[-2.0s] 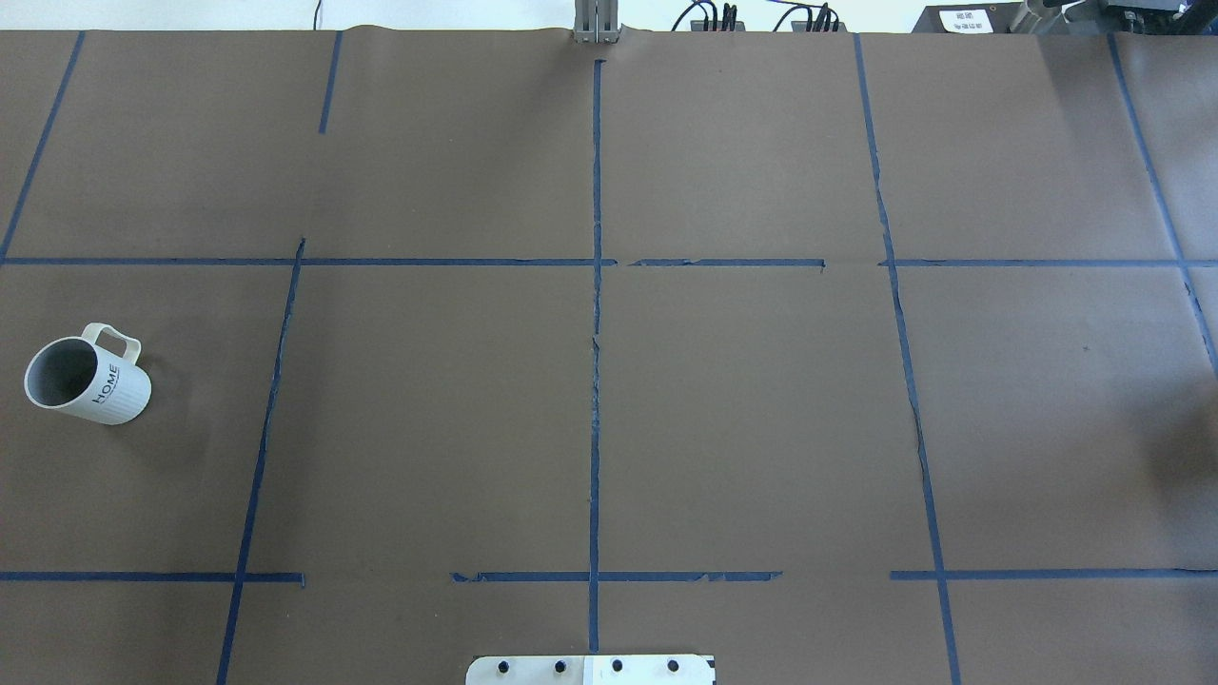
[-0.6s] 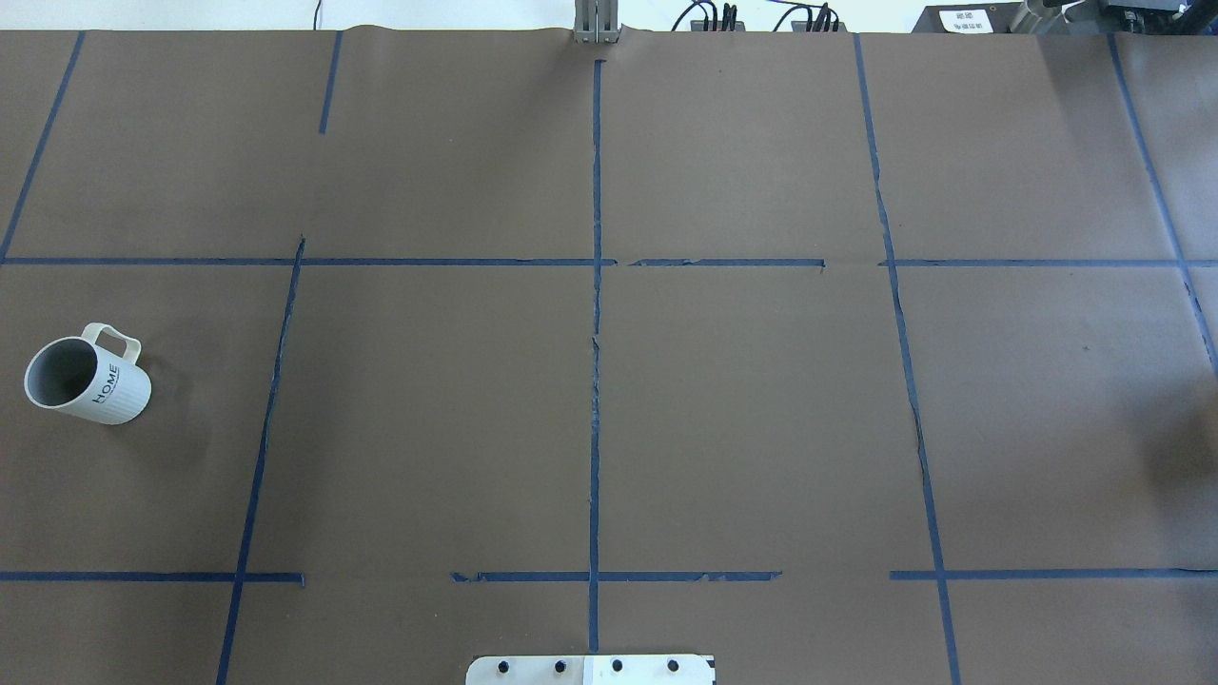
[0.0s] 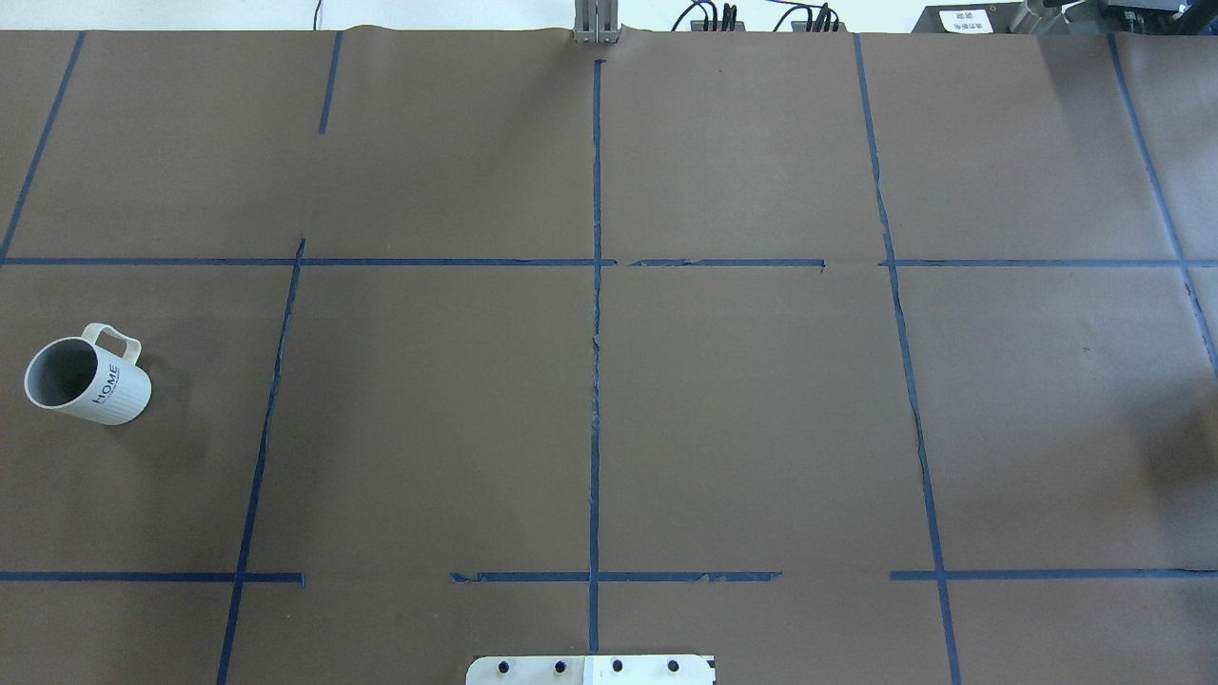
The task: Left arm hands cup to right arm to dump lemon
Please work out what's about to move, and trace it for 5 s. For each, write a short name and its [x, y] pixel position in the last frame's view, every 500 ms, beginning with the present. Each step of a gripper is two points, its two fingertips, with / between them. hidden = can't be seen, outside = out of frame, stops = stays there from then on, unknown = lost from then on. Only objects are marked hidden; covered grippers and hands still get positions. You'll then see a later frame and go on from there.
white mug: [88, 377] [88, 377] [88, 377] [88, 377] [88, 373] [106, 359] [194, 312] [283, 266] [362, 235] [421, 234] [480, 234]
robot's left gripper: outside outside/[9, 356] outside/[54, 360] [4, 362]/[57, 364] [36, 363]/[39, 363] [31, 350]/[33, 350] [85, 282]/[88, 281] [202, 237]/[205, 236] [318, 230]/[320, 228] [369, 222]/[371, 220] [434, 239]/[436, 237]
robot's right gripper: outside outside outside outside outside outside outside [1099, 273]/[1138, 224] [859, 267]/[890, 210] [674, 302]/[715, 240] [589, 334]/[642, 274]

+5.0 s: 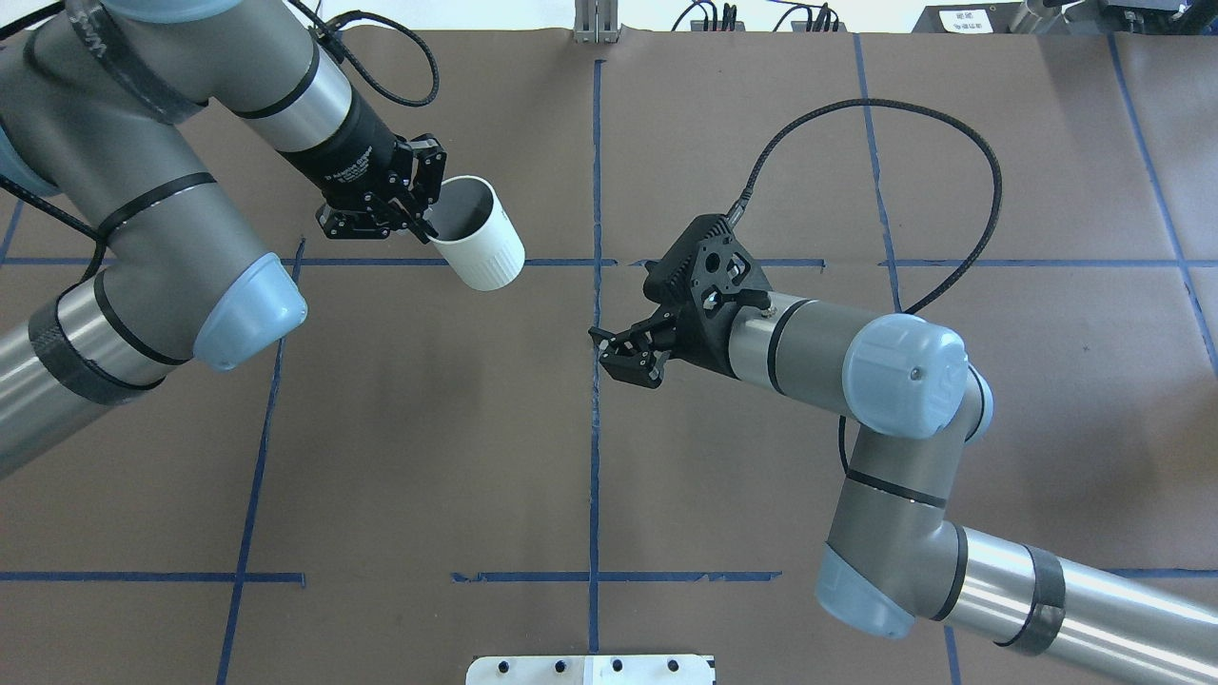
white mug: [476, 232] [528, 258] [569, 279] [583, 288] [596, 297] [607, 305] [608, 305] [609, 306] [606, 303] [665, 264] [789, 218]
robot's left gripper: [427, 236]/[430, 235] [495, 267]/[498, 265] [532, 290]/[534, 288] [548, 307]/[550, 305] [553, 318]/[556, 317] [559, 318]/[562, 316] [562, 318]/[564, 316] [553, 325]/[575, 307] [481, 317]/[553, 263] [363, 329]/[440, 304] [240, 291]/[317, 298]
robot's right gripper: [593, 332]/[645, 272] [575, 342]/[633, 287] [573, 347]/[632, 292] [572, 351]/[631, 295] [574, 350]/[632, 295] [575, 351]/[632, 295] [576, 350]/[634, 295] [574, 345]/[627, 295] [577, 344]/[630, 295] [624, 307]/[679, 268] [744, 255]/[804, 229]

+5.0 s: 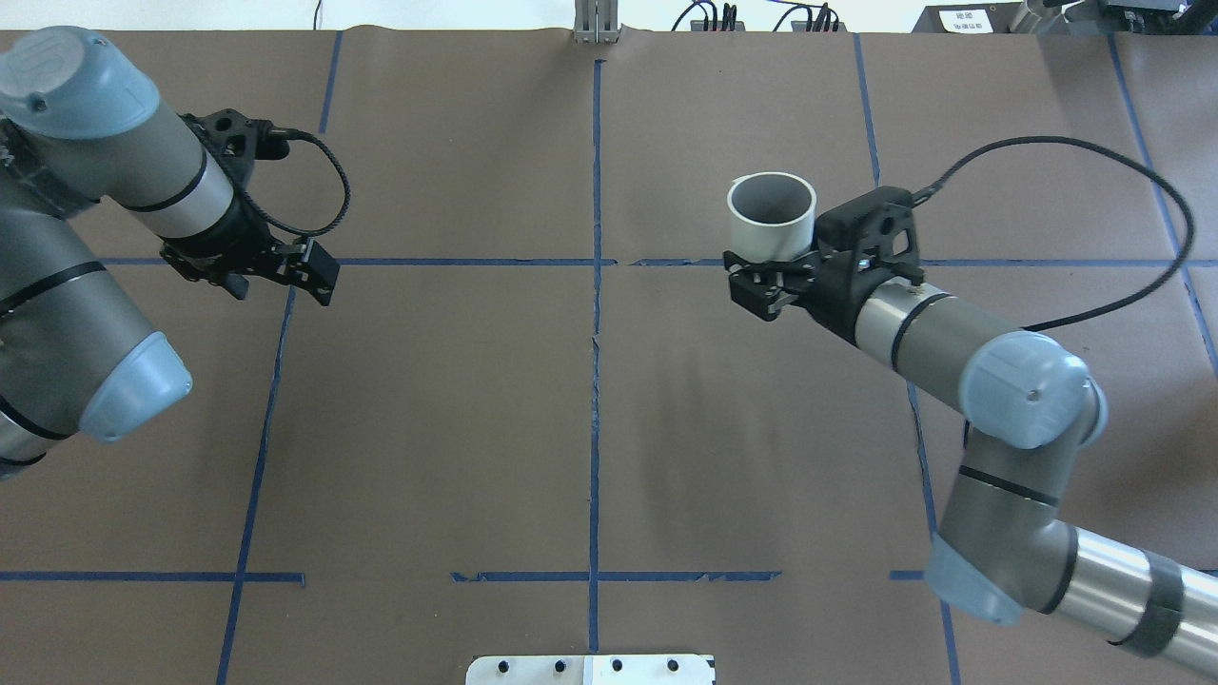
white mug: [771, 219] [975, 222] [1120, 283] hidden hidden hidden hidden hidden hidden hidden hidden
robot's left gripper: [252, 295]/[329, 300] [187, 286]/[265, 299] stops
robot's right gripper: [730, 258]/[789, 232] [926, 253]/[992, 229] [1090, 304]/[1149, 279] outside outside outside outside outside outside outside outside

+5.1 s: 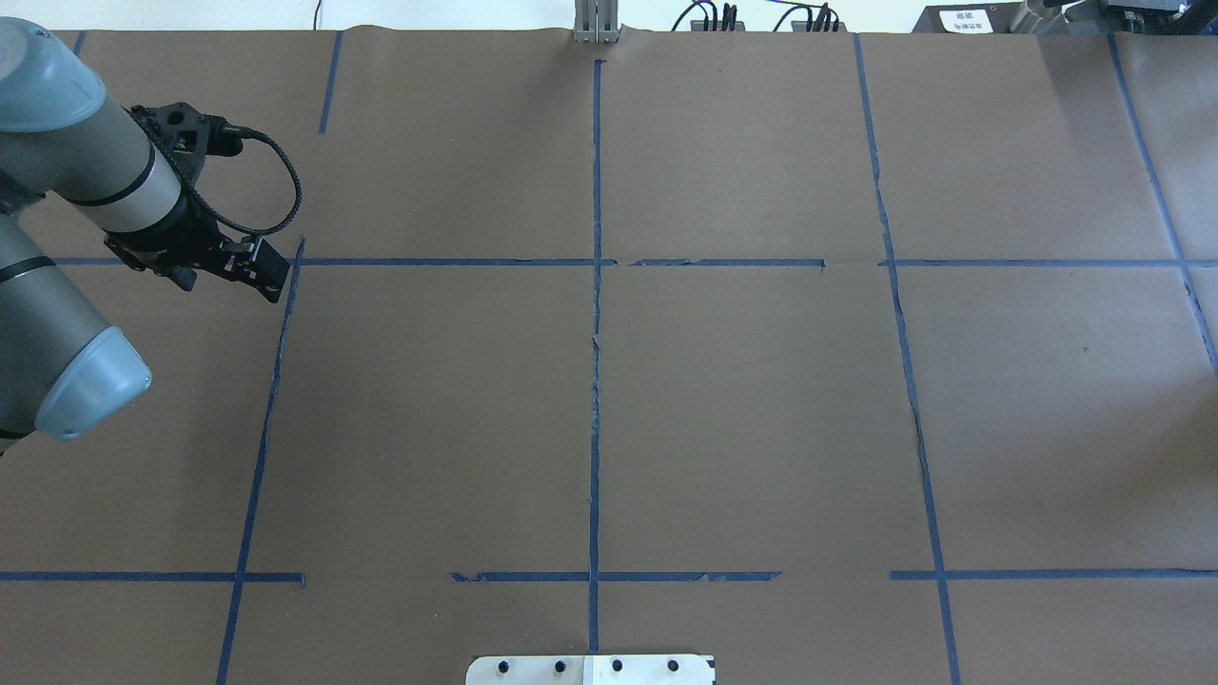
white mug: hidden hidden hidden hidden hidden [1214, 171] [985, 114] [755, 179] [625, 229] [582, 250] [563, 261]
robot's left gripper: [195, 283]/[273, 295] [194, 284]/[273, 295] [193, 285]/[272, 296] [192, 286]/[271, 297] [195, 285]/[274, 296] [209, 280]/[287, 292] [262, 282]/[340, 290] [294, 286]/[375, 283] [372, 269]/[453, 242] [425, 248]/[502, 213] [455, 265]/[532, 231]
robot's right gripper: outside outside outside outside outside [1145, 176]/[1187, 148] [925, 157]/[977, 126] [716, 210]/[774, 180] [586, 262]/[650, 232] [552, 281]/[615, 250] [539, 286]/[603, 255]

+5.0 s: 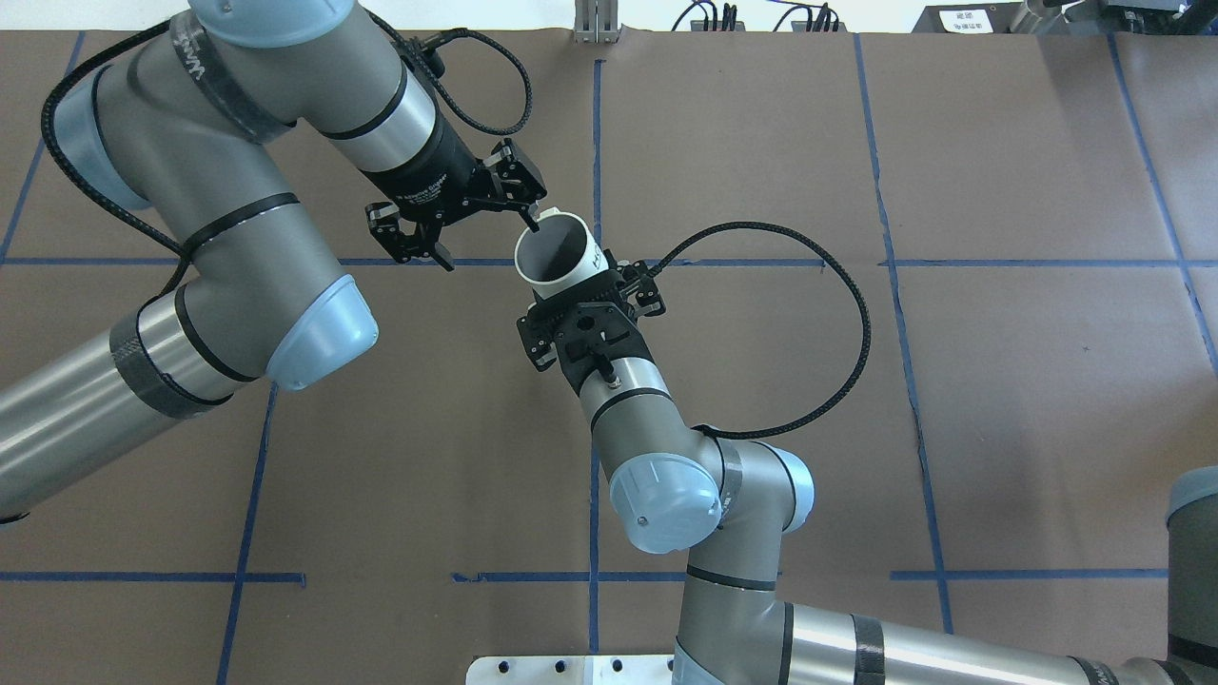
white mug: [563, 261] [563, 261] [561, 266] [561, 270] [561, 273] [561, 275] [561, 276] [561, 276] [542, 265] [431, 186] [272, 174]
robot's left gripper: [453, 262]/[530, 228] [475, 290]/[547, 260] [501, 288]/[533, 274] [501, 289]/[533, 276] [514, 286]/[517, 285] [514, 287]/[516, 286] [517, 286]/[520, 285] [518, 285]/[521, 284] [503, 266]/[505, 265] [392, 185]/[394, 184] [219, 162]/[222, 162]
robot's right gripper: [540, 286]/[603, 255] [538, 288]/[602, 257] [536, 294]/[600, 263] [533, 297]/[597, 266] [534, 301]/[602, 267] [538, 305]/[607, 270] [536, 311]/[605, 276] [536, 312]/[605, 277] [536, 315]/[605, 279] [531, 318]/[601, 283] [540, 290]/[612, 254]

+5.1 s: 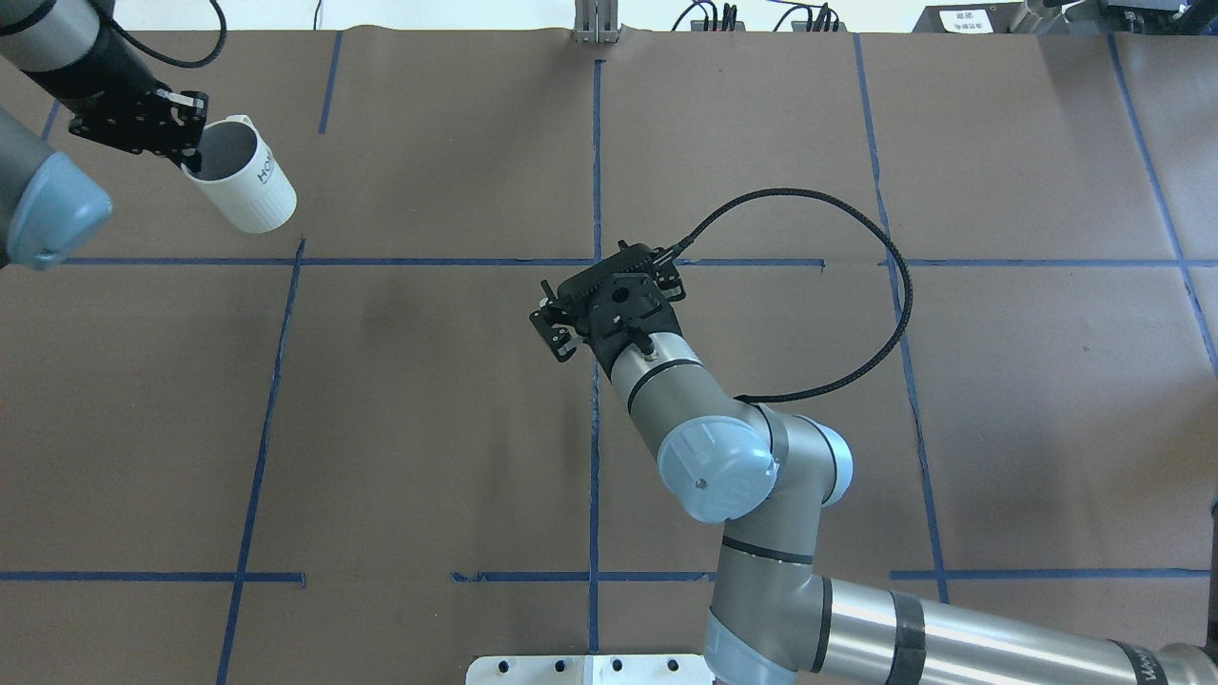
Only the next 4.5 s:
white mug: [240, 173] [170, 214] [112, 246] [89, 271] [67, 295] [68, 315] [92, 334] [107, 350] stops
robot's left gripper: [193, 166]/[196, 166] [116, 205]/[119, 205] [59, 232]/[62, 232] [12, 271]/[16, 271] outside [15, 311]/[18, 310] [56, 337]/[60, 337] [29, 338]/[81, 340] outside outside
robot's right gripper: [549, 283]/[619, 247] [619, 228]/[686, 194] [762, 177]/[831, 155] [949, 149]/[1016, 129] [1138, 187]/[1202, 161] [1211, 225]/outside [1215, 229]/outside outside outside outside

